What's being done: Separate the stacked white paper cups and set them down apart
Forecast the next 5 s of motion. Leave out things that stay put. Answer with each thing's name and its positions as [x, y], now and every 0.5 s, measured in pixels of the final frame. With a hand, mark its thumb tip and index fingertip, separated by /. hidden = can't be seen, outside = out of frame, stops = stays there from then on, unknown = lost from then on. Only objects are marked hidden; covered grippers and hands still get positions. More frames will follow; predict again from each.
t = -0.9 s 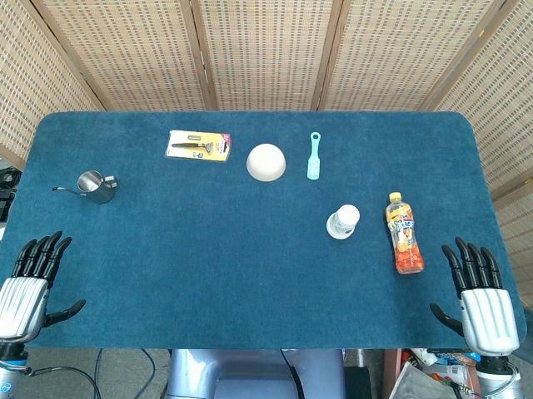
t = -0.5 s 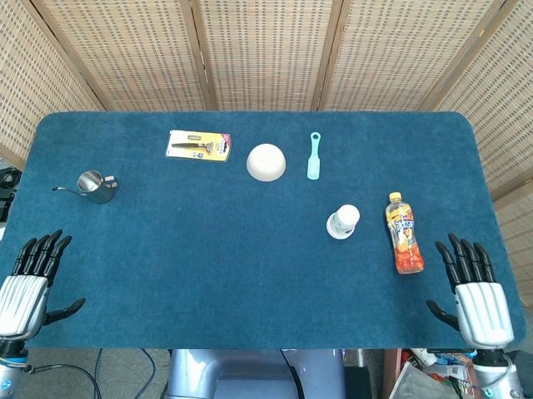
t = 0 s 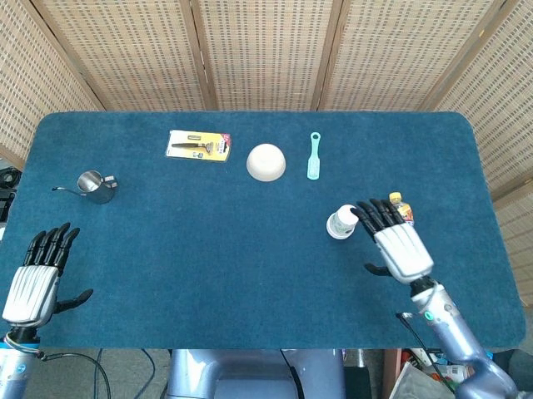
white paper cup: [343, 221] [343, 221] [343, 221] [341, 221] [320, 215] [278, 209] [246, 203] [238, 200] [241, 201] [248, 199] [269, 192]
white paper cup: [342, 223] [342, 223] [342, 223] [340, 222] [318, 216] [276, 210] [244, 204] [236, 201] [239, 201] [238, 202] [218, 202]
left robot hand: [92, 290]/[79, 229] [90, 286]/[77, 224] [91, 286]/[79, 224] [92, 285]/[81, 224] [103, 263]/[94, 202] [143, 223]/[142, 178] [190, 209]/[194, 178] [213, 212]/[220, 185] [219, 210]/[226, 192] [218, 205]/[225, 192] [200, 198]/[207, 188]
right robot hand: [365, 265]/[351, 209] [326, 233]/[312, 193] [338, 231]/[328, 197] [343, 230]/[335, 201] [324, 224]/[321, 197] [284, 216]/[285, 188] [253, 208]/[255, 183] [245, 204]/[248, 182] [248, 204]/[252, 183] [255, 203]/[258, 183] [275, 198]/[278, 176]

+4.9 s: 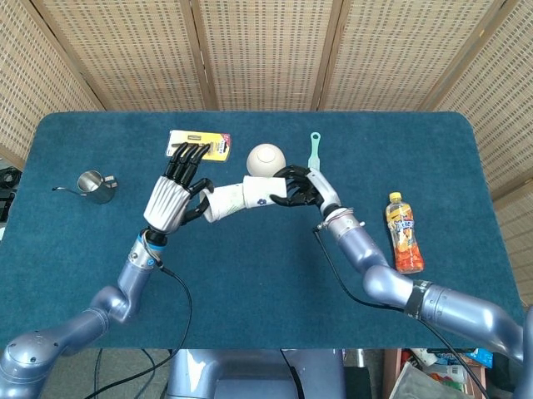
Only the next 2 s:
white paper cup: [264, 191] [287, 195] [311, 193] [334, 169] [336, 161]
white paper cup: [225, 201] [190, 205] [159, 209] [149, 214] [150, 215]
left robot hand: [207, 198]/[212, 190] [176, 196]/[185, 178] [148, 196]/[157, 165] [123, 208]/[120, 158] [87, 237]/[66, 185]
right robot hand: [271, 196]/[274, 175] [291, 205]/[294, 177] [313, 215]/[314, 176] [341, 235]/[341, 177] [377, 268]/[373, 209]

